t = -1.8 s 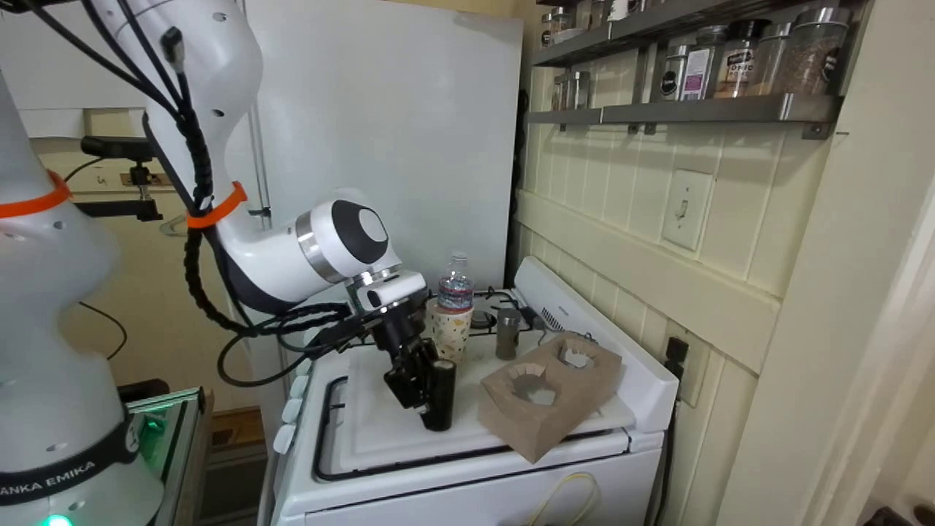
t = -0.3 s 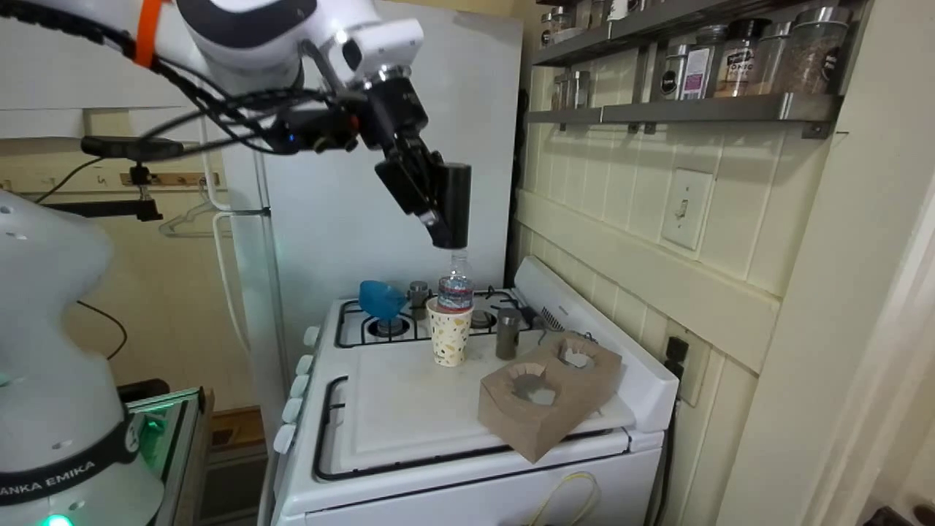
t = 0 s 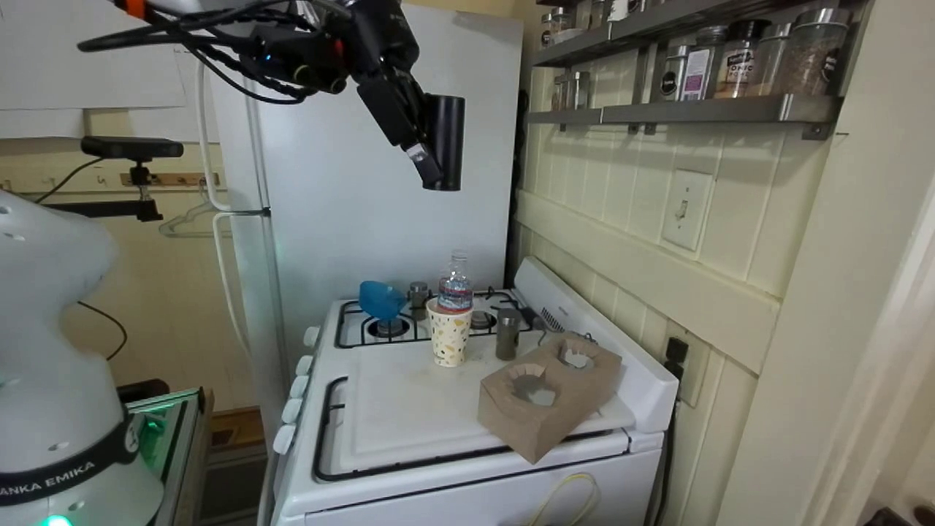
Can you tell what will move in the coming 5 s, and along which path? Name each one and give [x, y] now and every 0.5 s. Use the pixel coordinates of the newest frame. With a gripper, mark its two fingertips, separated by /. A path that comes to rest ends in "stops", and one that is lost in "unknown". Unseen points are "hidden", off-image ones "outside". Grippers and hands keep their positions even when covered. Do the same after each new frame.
black cylindrical shaker: [443, 143] [468, 118] [567, 39] [606, 43] [569, 60] [538, 64] [540, 73] [546, 73] [559, 72] [567, 72] [572, 72]
gripper: [438, 182]/[450, 180] [468, 147]/[476, 152] [588, 58]/[574, 78] [647, 45]/[624, 68] [599, 80]/[581, 96] [563, 74]/[549, 91] [567, 75]/[555, 99] [570, 70]/[559, 96] [587, 60]/[576, 88] [595, 64]/[585, 91] [600, 64]/[589, 90]

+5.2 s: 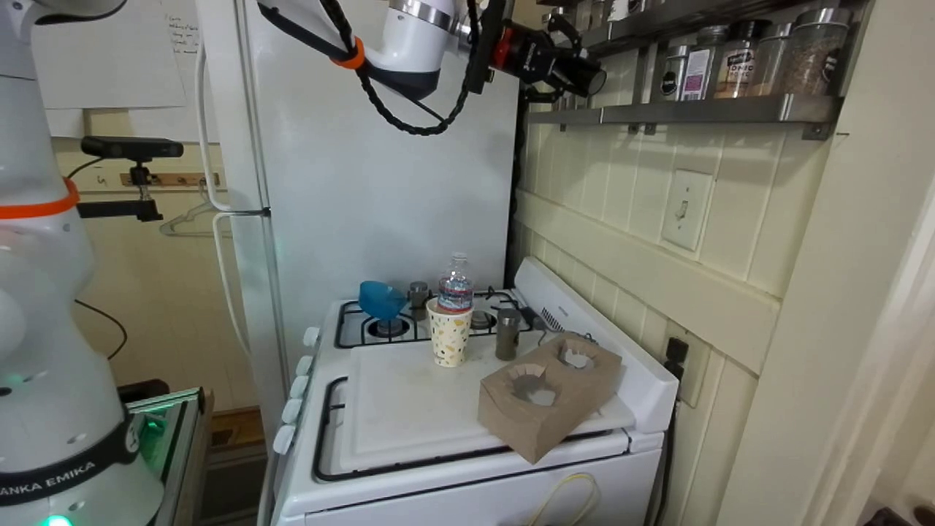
black cylindrical shaker: [574, 72] [576, 74] [578, 76] [580, 77] [584, 78] [587, 79] stops
gripper: [600, 65]/[589, 91] [604, 69]/[593, 94] [604, 69]/[593, 93] [606, 75]/[594, 97] [608, 77]/[597, 100] [613, 73]/[602, 96] [614, 75]/[603, 97] [614, 79]/[603, 100] [612, 85]/[600, 104] stops

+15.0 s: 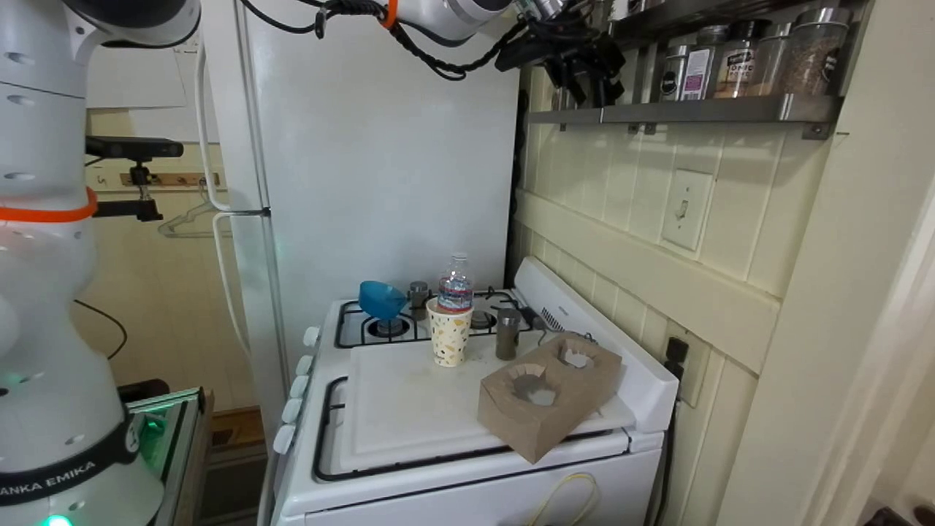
gripper: [621, 95]/[585, 103] [620, 99]/[600, 104] [619, 94]/[603, 99] [615, 98]/[599, 102] [615, 96]/[599, 100] [616, 94]/[599, 98] [614, 96]/[597, 99] [615, 91]/[598, 95] [616, 89]/[589, 95] [616, 84]/[581, 92] [607, 72]/[573, 82]

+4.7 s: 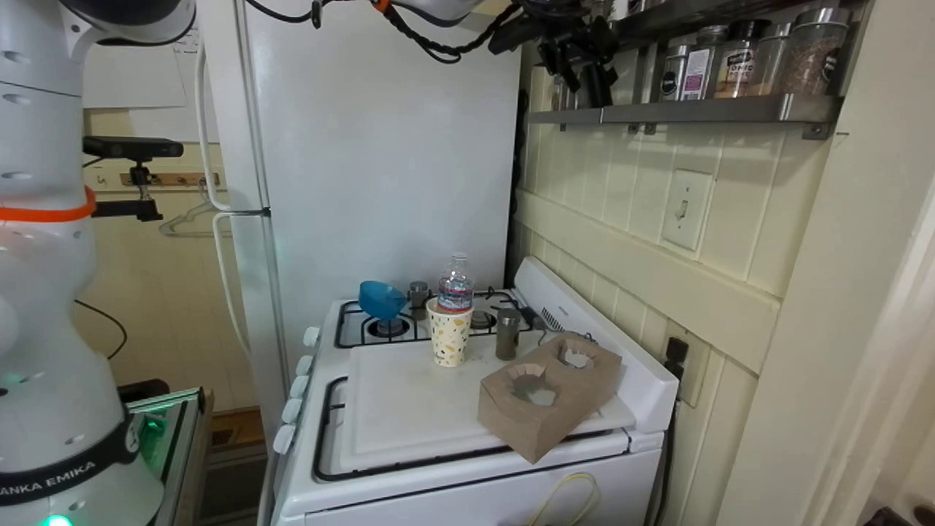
gripper: [614, 82]/[579, 90] [602, 71]/[569, 82] [595, 82]/[565, 101] [591, 80]/[563, 107] [572, 98]/[549, 122] [575, 89]/[553, 114] [573, 81]/[559, 93] [548, 89]/[525, 99] [546, 121]/[524, 131] [552, 103]/[532, 115] [556, 104]/[542, 109]

